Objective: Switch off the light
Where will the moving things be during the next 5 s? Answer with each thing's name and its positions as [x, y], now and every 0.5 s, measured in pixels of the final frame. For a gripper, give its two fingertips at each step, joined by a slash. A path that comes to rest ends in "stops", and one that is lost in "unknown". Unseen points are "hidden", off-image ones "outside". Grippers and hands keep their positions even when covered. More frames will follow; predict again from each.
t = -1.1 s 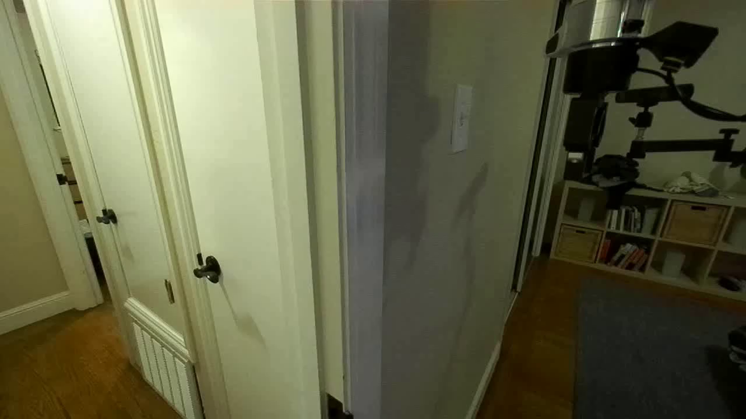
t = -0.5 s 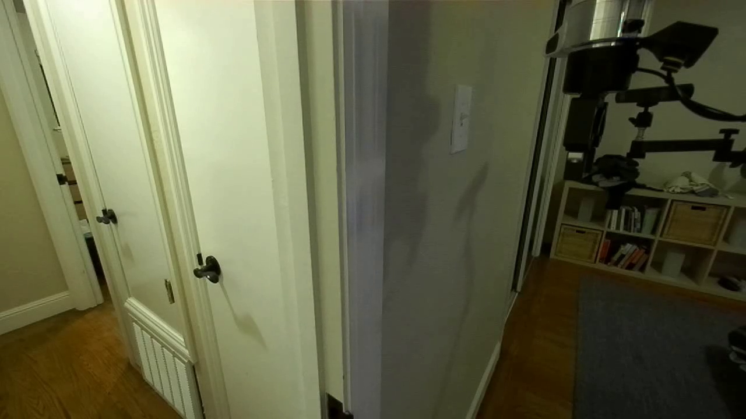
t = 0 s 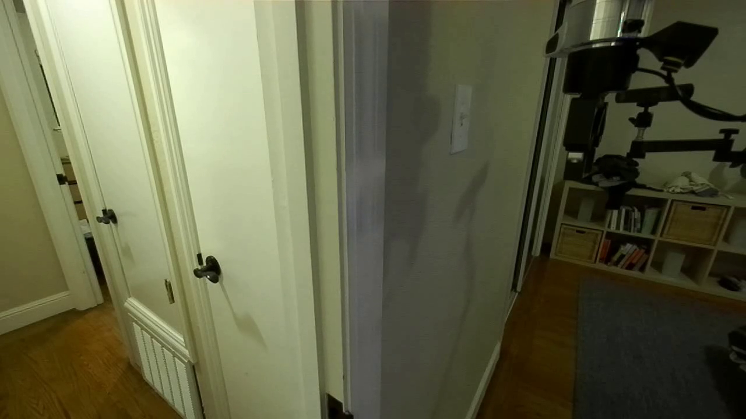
gripper: [582, 173]/[572, 181] [578, 172]/[568, 180] [545, 161]/[529, 168] [510, 141]/[498, 145] [492, 118]/[490, 119] [483, 107]/[482, 107] [474, 104]/[473, 104] [472, 116]/[471, 116] [471, 126]/[470, 126] [483, 131]/[482, 131] [531, 168]/[530, 168]

